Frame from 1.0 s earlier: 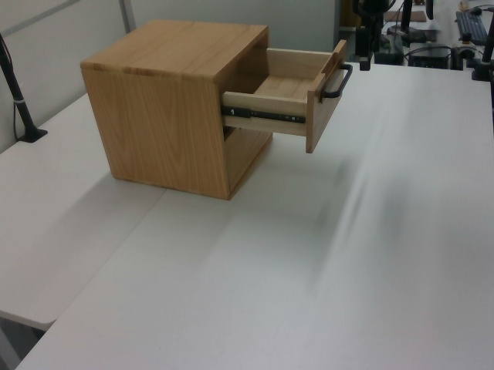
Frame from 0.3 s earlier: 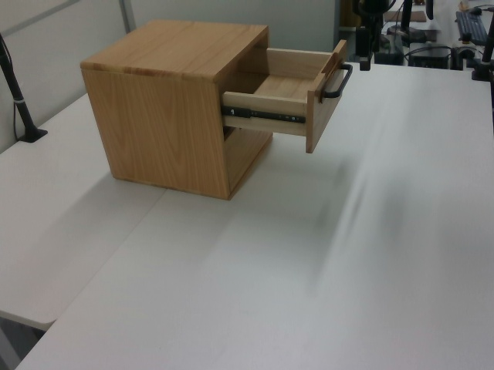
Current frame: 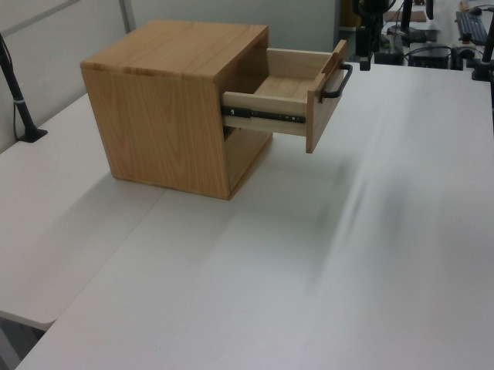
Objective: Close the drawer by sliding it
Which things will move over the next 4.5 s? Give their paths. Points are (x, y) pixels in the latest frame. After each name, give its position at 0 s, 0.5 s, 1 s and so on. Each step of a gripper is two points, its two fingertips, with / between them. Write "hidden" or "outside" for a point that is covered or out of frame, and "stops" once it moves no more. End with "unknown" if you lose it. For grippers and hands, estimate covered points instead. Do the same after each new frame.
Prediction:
wooden drawer with black handle: (289, 94) (289, 94) (289, 94) (289, 94) (289, 94) (270, 93) (246, 90) (218, 87) (208, 86) (208, 86)
gripper: (374, 53)/(365, 70) (374, 55)/(366, 71) (370, 69)/(370, 70) (382, 83)/(382, 83) (357, 97)/(357, 97) (329, 97)/(329, 97) (301, 98)/(301, 98) (269, 93)/(269, 93) (255, 97)/(255, 97) (262, 92)/(262, 92)

